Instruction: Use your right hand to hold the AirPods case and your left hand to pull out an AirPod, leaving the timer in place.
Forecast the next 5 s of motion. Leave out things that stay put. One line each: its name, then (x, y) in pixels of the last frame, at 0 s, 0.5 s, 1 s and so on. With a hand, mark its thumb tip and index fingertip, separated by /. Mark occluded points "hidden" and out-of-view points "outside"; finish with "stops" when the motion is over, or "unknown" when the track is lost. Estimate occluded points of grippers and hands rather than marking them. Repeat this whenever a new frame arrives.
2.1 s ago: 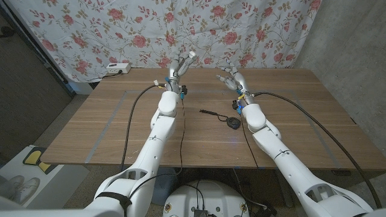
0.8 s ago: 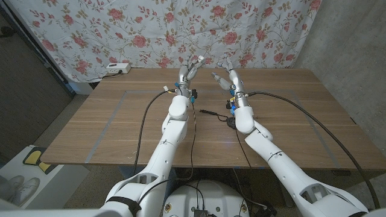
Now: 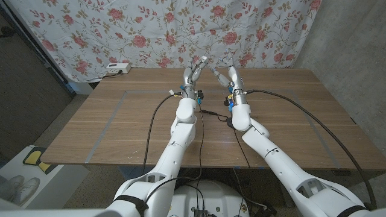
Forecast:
white AirPods case: (205, 60) (207, 59) (209, 59) (210, 60) (212, 60) stops
left robot hand: (207, 61)/(201, 58) (209, 60)/(203, 57) (210, 60)/(205, 57) (212, 61)/(207, 58) stops

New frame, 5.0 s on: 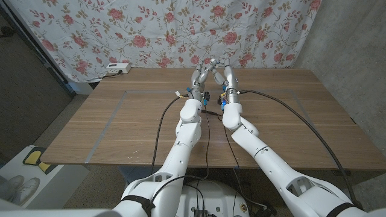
white AirPods case: (213, 61) (214, 62) (215, 63) (215, 63) (215, 64) (217, 64) (219, 65) (220, 66) (221, 67) stops
left robot hand: (214, 63)/(209, 60) (215, 64)/(210, 61) (215, 64)/(210, 61) (215, 64)/(210, 62) (216, 65)/(211, 62) (217, 65)/(213, 63) (220, 65)/(214, 63) (220, 64)/(215, 63) (217, 62)/(212, 62) (210, 60)/(205, 61) (205, 61)/(200, 62)
right robot hand: (213, 69)/(216, 64) (213, 69)/(217, 64) (214, 69)/(218, 63) (214, 69)/(219, 64) (215, 70)/(219, 64) (217, 70)/(220, 64) (219, 71)/(222, 64) (219, 70)/(222, 64) (218, 70)/(223, 65) (220, 70)/(226, 66) (220, 70)/(226, 66)

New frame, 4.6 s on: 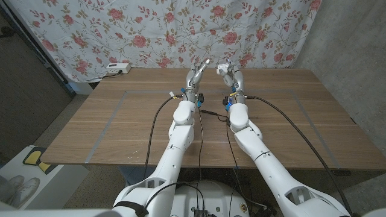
white AirPods case: (223, 69) (223, 69) (222, 69) (220, 70) (219, 71) (218, 73) (218, 74) stops
left robot hand: (209, 60)/(204, 61) (204, 61)/(199, 62) (200, 62)/(194, 63) (197, 63)/(192, 63) (192, 62)/(186, 63) (189, 61)/(183, 60) (185, 60)/(181, 57) (185, 60)/(182, 56) (187, 61)/(185, 57) (189, 60)/(186, 54) (191, 58)/(188, 48)
right robot hand: (220, 70)/(226, 66) (220, 70)/(227, 66) (220, 70)/(227, 66) (218, 71)/(225, 67) (216, 73)/(223, 68) (215, 74)/(221, 68) (215, 75)/(220, 69) stops

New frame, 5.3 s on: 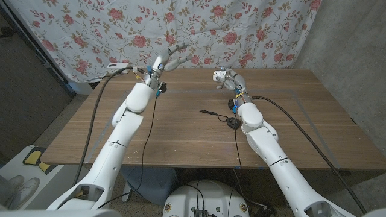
white AirPods case: (219, 76) (218, 75) (218, 75) (218, 74) (218, 74) (217, 74) (217, 74) (216, 73) (215, 73) (214, 71) (211, 71)
left robot hand: (192, 57)/(190, 44) (194, 57)/(192, 41) (196, 56)/(196, 41) (197, 56)/(198, 41) (198, 56)/(199, 41) (198, 57)/(200, 42) (199, 59)/(203, 42) (199, 61)/(206, 43) (199, 63)/(209, 44) (200, 65)/(211, 47) (200, 67)/(213, 50)
right robot hand: (216, 77)/(220, 69) (215, 77)/(219, 69) (215, 76)/(218, 68) (215, 75)/(218, 68) (215, 75)/(218, 68) (214, 75)/(217, 68) (214, 75)/(217, 68) (213, 75)/(216, 67) (212, 74)/(216, 66) (211, 73)/(214, 65) (209, 73)/(212, 64)

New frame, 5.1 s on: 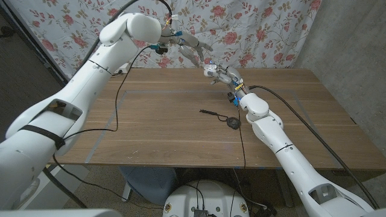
left robot hand: (200, 68)/(213, 51) (201, 69)/(214, 54) (201, 71)/(215, 55) stops

